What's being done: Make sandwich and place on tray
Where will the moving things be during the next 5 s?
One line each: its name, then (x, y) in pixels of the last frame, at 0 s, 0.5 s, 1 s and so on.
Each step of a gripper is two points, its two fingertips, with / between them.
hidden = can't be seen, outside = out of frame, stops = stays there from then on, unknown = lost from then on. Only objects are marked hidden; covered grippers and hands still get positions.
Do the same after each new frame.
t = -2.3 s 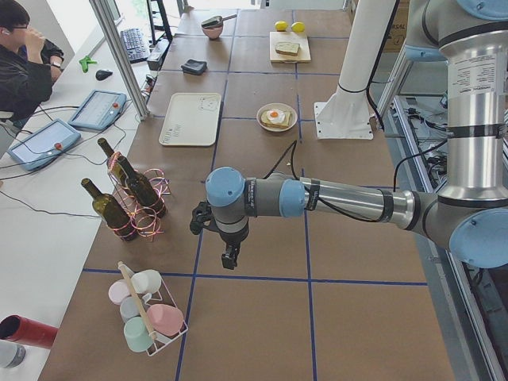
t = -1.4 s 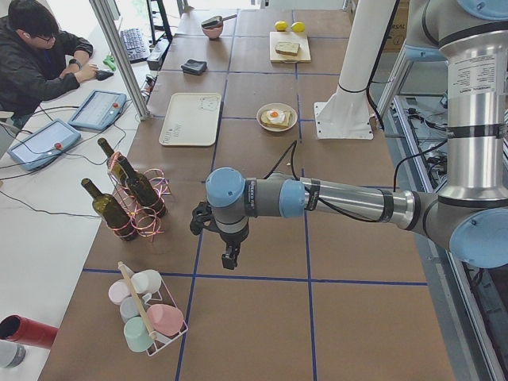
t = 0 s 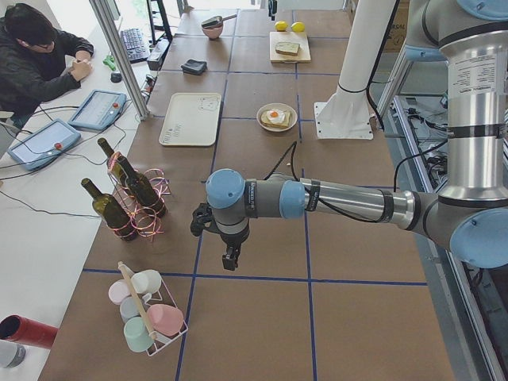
plain bread slice: (287, 48) (287, 48) (287, 48) (287, 48) (287, 48) (288, 49) (289, 50) (285, 53) (280, 65) (276, 86) (280, 102)
robot's right gripper: (274, 26)/(272, 23) (280, 38)/(278, 36) (284, 47)/(282, 45) (285, 50)/(284, 47) (286, 50)/(285, 48) (286, 50)/(285, 50) (286, 50)/(286, 50) (285, 50)/(285, 50) (273, 56)/(273, 56) (271, 80)/(271, 80) (279, 99)/(279, 99)

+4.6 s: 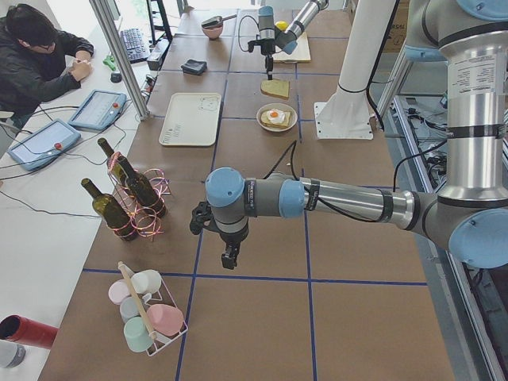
plain bread slice: (275, 88) (281, 104) (280, 110) (275, 112) stops
robot's left gripper: (234, 264)/(243, 237) (234, 265)/(243, 237) (234, 264)/(243, 237) (234, 264)/(243, 237) (233, 264)/(242, 237) (228, 255)/(239, 228) (203, 230)/(217, 207) (195, 206)/(212, 184) (217, 174)/(230, 154) (241, 150)/(248, 131) (253, 139)/(255, 121)
robot's right gripper: (272, 83)/(272, 83) (280, 100)/(279, 101) (279, 105)/(279, 105) (272, 105)/(272, 105) (267, 100)/(267, 100) (255, 87)/(257, 85) (252, 62)/(251, 57) (257, 38)/(253, 32) (266, 24)/(263, 19) (272, 20)/(269, 15) (275, 10)/(272, 4)

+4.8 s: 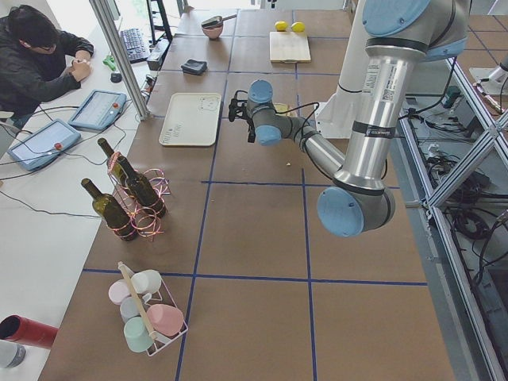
plain bread slice: (274, 113) hidden hidden hidden hidden hidden hidden (236, 109) (199, 107) (187, 107) (186, 108)
round white plate: (277, 117) (277, 117) (277, 117) (277, 117) (277, 117) (277, 117) (267, 115) (239, 112) (203, 110) (193, 109) (192, 111)
bread slice with fried egg: (275, 118) (275, 118) (275, 118) (275, 118) (275, 118) (275, 118) (265, 116) (238, 113) (202, 110) (191, 110) (190, 111)
robot's left gripper: (250, 140)/(254, 122) (260, 138)/(261, 122) (269, 136)/(269, 124) (272, 135)/(273, 128) (273, 133)/(274, 130) (274, 132)/(274, 131) (263, 129)/(263, 128) (233, 122)/(233, 121) (202, 118)/(202, 118) (193, 123)/(193, 122) (191, 127)/(192, 120)
robot's right gripper: (274, 14)/(271, 9) (277, 6)/outside stops

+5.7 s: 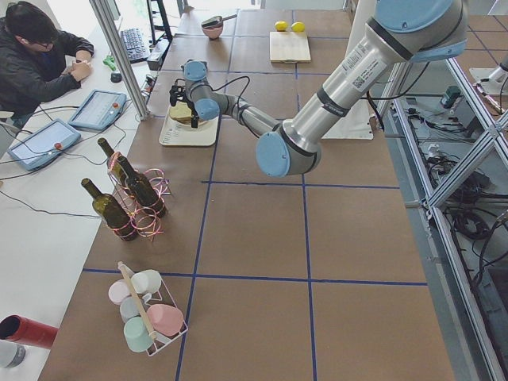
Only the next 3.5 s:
robot's left gripper: (196, 128)/(198, 111) (200, 143)/(208, 126) (204, 189)/(216, 170) (224, 239)/(238, 217) (242, 260)/(253, 235) (246, 271)/(254, 244) (247, 278)/(255, 249) (247, 278)/(255, 250)
robot's right gripper: (275, 4)/outside (274, 5)/outside (271, 8)/(269, 2) (269, 11)/(267, 5) stops

